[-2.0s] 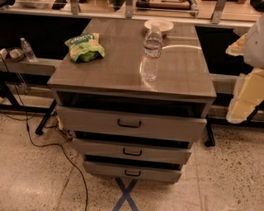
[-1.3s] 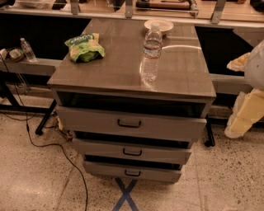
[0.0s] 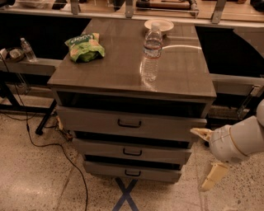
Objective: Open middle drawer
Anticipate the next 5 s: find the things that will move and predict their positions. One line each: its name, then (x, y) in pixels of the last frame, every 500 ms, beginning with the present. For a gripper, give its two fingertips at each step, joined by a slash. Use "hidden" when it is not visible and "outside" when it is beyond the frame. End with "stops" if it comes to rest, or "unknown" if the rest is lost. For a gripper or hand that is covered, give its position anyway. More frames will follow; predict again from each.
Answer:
gray drawer with black handle: (132, 148) (132, 148) (132, 148) (132, 148) (132, 148) (132, 148) (132, 148) (131, 148) (131, 150) (131, 152) (131, 154)
robot gripper: (191, 130)/(203, 189) (183, 140)/(185, 196) (178, 144)/(175, 196) (174, 144)/(169, 192) (170, 145)/(163, 188) (173, 145)/(162, 184) (175, 145)/(160, 180) (172, 144)/(159, 169) (169, 147)/(161, 162) (165, 153)/(161, 163) (164, 157)/(161, 165)

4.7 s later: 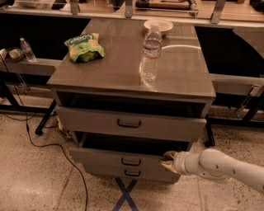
gray drawer with black handle: (131, 153) (130, 155) (130, 156) stops
robot gripper: (164, 155)/(161, 163) (164, 158)/(161, 166) (164, 161)/(161, 170) (163, 163)/(160, 172) (163, 162)/(160, 171) (164, 158)/(159, 174) (167, 147)/(156, 176) (169, 140)/(156, 171) (168, 145)/(161, 160) (167, 153)/(166, 155) (165, 158)/(165, 160)

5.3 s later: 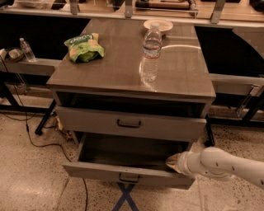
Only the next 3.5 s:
gray drawer with black handle: (130, 161) (129, 163) (129, 167) (128, 170) (128, 173) stops
robot gripper: (166, 161)/(166, 163) (170, 169)/(170, 172) (174, 180)/(174, 183) (175, 187)/(174, 190) (175, 194)/(174, 197) (173, 186)/(173, 189) (174, 157)/(174, 160) (200, 151)/(199, 154)

